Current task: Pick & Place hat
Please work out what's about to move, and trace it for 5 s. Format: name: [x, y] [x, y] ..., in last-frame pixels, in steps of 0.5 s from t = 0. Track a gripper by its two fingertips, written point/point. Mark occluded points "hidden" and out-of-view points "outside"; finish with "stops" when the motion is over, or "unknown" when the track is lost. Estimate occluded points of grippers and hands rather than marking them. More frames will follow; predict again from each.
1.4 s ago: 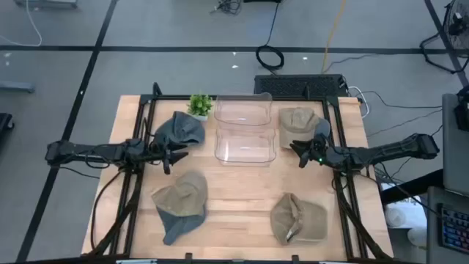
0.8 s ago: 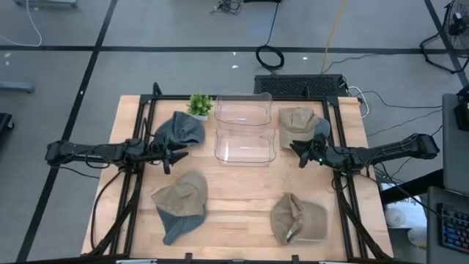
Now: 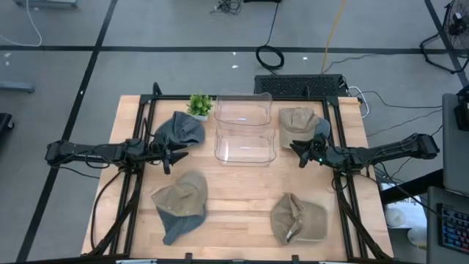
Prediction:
robot's right gripper: [290, 145]/[293, 143] [290, 145]/[293, 143] [290, 145]/[293, 143] [289, 145]/[292, 141] [287, 140]/[293, 130] [290, 121]/[298, 111] [296, 112]/[305, 100] [301, 106]/[311, 93] [303, 123]/[310, 110] [310, 145]/[315, 133] [314, 169]/[318, 158]

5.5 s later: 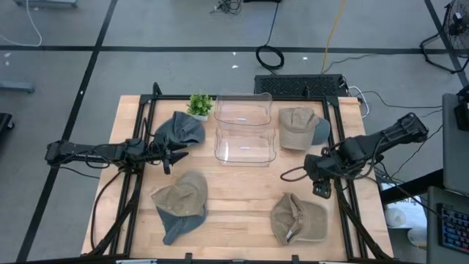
tan baseball cap: [298, 220] [298, 220] [298, 220] [298, 220] [298, 219] [298, 219] [288, 216] [278, 202] [269, 188] [259, 175] [251, 167]
robot's right gripper: [315, 186]/[319, 175] [311, 198]/[314, 188] [311, 205]/[314, 195] [308, 208]/[311, 198] [308, 204]/[309, 202] [308, 204]/[308, 203] [299, 201]/[299, 201] [296, 188]/[296, 188] [288, 175]/[288, 175] [286, 160]/[286, 160] [281, 159]/[281, 159]

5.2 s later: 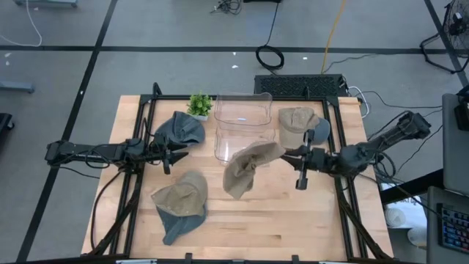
tan baseball cap: [249, 166] [242, 145] [236, 138] [236, 134] [236, 136] [235, 139] [235, 139] [235, 139] [235, 140] [232, 144] [226, 150]
robot's left gripper: [188, 147]/[189, 154] [188, 144]/[189, 151] [186, 139]/[186, 147] [191, 136]/[191, 145] [207, 129]/[207, 140] [212, 120]/[214, 131] [216, 119]/[219, 130] [223, 124]/[225, 134] [225, 124]/[227, 131] [225, 128]/[225, 129] [225, 131]/[225, 133]
robot's right gripper: [277, 153]/[277, 153] [268, 135]/[268, 135] [261, 129]/[261, 129] [262, 126]/[262, 126] [261, 130]/[261, 130] [261, 131]/[261, 131] [261, 131]/[261, 131] [261, 131]/[261, 131] [261, 131]/[261, 131] [261, 131]/[261, 131] [263, 135]/[265, 127]

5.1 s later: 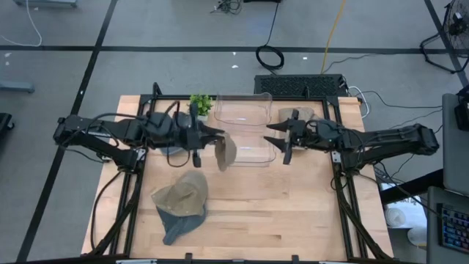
tan baseball cap: [225, 151] [226, 142] [222, 142] [219, 151] [227, 149] [230, 148] [230, 146] [230, 145] stops
robot's left gripper: [225, 133]/[225, 134] [223, 124]/[222, 125] [220, 124]/[220, 125] [221, 141]/[220, 141] [229, 134]/[228, 135] [232, 136]/[231, 137] [229, 133]/[228, 134] [231, 132]/[229, 133] [233, 126]/[227, 135] [236, 125]/[236, 136] [250, 126]/[251, 134]

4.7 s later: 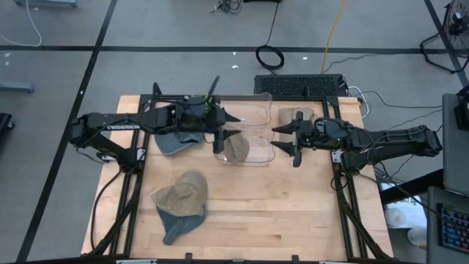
tan baseball cap: [234, 146] [234, 146] [235, 146] [230, 145] [225, 143] stops
robot's left gripper: [242, 121]/[243, 131] [256, 128]/[257, 136] [259, 140]/[260, 147] [237, 146]/[239, 153] [225, 145]/[227, 152] [237, 145]/[238, 153] [241, 146]/[241, 154] [245, 141]/[246, 150] [231, 141]/[232, 150] [226, 144]/[225, 152] [226, 146]/[225, 153]
robot's right gripper: [271, 141]/[272, 130] [274, 134]/[274, 123] [274, 134]/[274, 123] [274, 134]/[274, 123] [274, 134]/[274, 123] [273, 135]/[274, 124] [271, 141]/[272, 130] [277, 146]/[278, 134] [282, 151]/[286, 137] [283, 152]/[288, 140] [291, 153]/[295, 142]

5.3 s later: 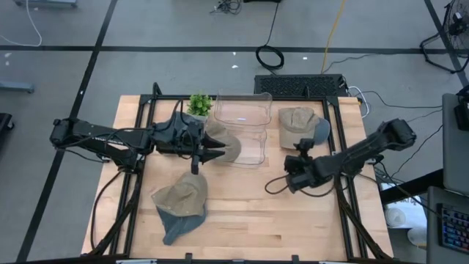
tan baseball cap: [298, 128] [298, 128] [298, 127] [296, 125] [296, 126] [297, 123] [299, 106] [284, 106] [265, 110] [258, 130] [254, 153]
robot's left gripper: [226, 146]/[225, 153] [226, 147]/[225, 154] [226, 147]/[225, 154] [226, 148]/[225, 155] [226, 148]/[225, 155] [226, 148]/[225, 155] [226, 146]/[225, 153] [226, 144]/[225, 152] [212, 134]/[212, 143] [203, 131]/[202, 140] [199, 139]/[198, 149]
robot's right gripper: [292, 154]/[295, 143] [294, 148]/[298, 137] [297, 143]/[300, 134] [299, 136]/[300, 136] [301, 136]/[301, 136] [309, 126]/[309, 126] [313, 116]/[313, 116] [313, 103]/[313, 103] [289, 119]/[290, 119] [276, 140]/[276, 140] [282, 166]/[282, 166]

